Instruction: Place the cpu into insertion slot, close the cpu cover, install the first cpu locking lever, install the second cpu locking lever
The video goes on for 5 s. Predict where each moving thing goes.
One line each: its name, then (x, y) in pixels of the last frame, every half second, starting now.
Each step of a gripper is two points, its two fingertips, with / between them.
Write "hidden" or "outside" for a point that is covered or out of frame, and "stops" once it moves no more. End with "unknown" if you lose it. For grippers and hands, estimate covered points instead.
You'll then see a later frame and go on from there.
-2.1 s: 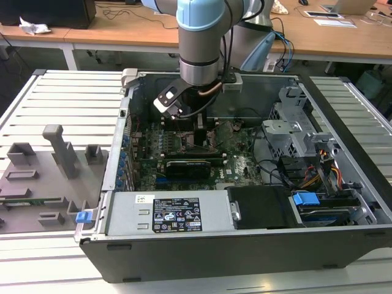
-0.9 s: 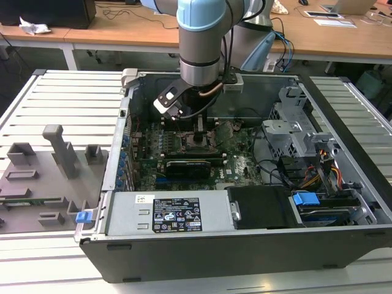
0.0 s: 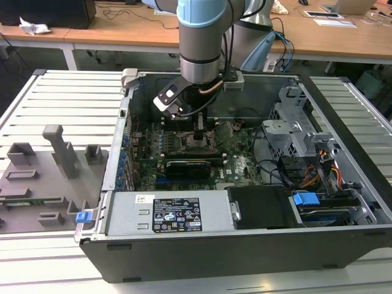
gripper: (198, 140)/(198, 140) (198, 139)/(198, 139) (198, 139)/(198, 139) (198, 139)/(198, 138) (202, 138)/(201, 138) (203, 137)/(203, 137) (204, 132)/(204, 132) (206, 132)/(206, 132) (206, 132)/(206, 131) (206, 129)/(206, 129) (206, 128)/(206, 128)

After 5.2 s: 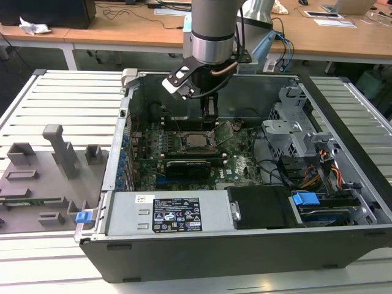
gripper: (206, 128)/(206, 128) (208, 128)/(207, 127) (209, 127)/(209, 127) (209, 126)/(209, 126) (210, 124)/(210, 123) (212, 123)/(212, 123) (214, 123)/(214, 123) (217, 123)/(217, 122) (219, 122)/(219, 122) (222, 122)/(222, 122) (227, 122)/(227, 122)

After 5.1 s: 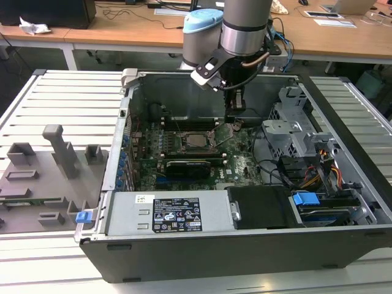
gripper: (228, 122)/(228, 122) (230, 122)/(230, 122) (235, 123)/(235, 123) (238, 126)/(237, 125) (240, 127)/(240, 127) (240, 129)/(240, 129) (238, 130)/(238, 130) (237, 129)/(237, 129) (235, 129)/(235, 129) (233, 129)/(233, 129) (231, 129)/(231, 129)

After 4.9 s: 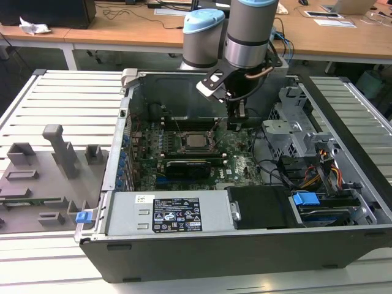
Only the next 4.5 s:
gripper: (231, 129)/(231, 129) (231, 129)/(230, 129) (230, 129)/(230, 129) (229, 129)/(229, 129) (228, 129)/(228, 129) (227, 129)/(227, 129) (227, 129)/(227, 129) (226, 129)/(226, 129) stops

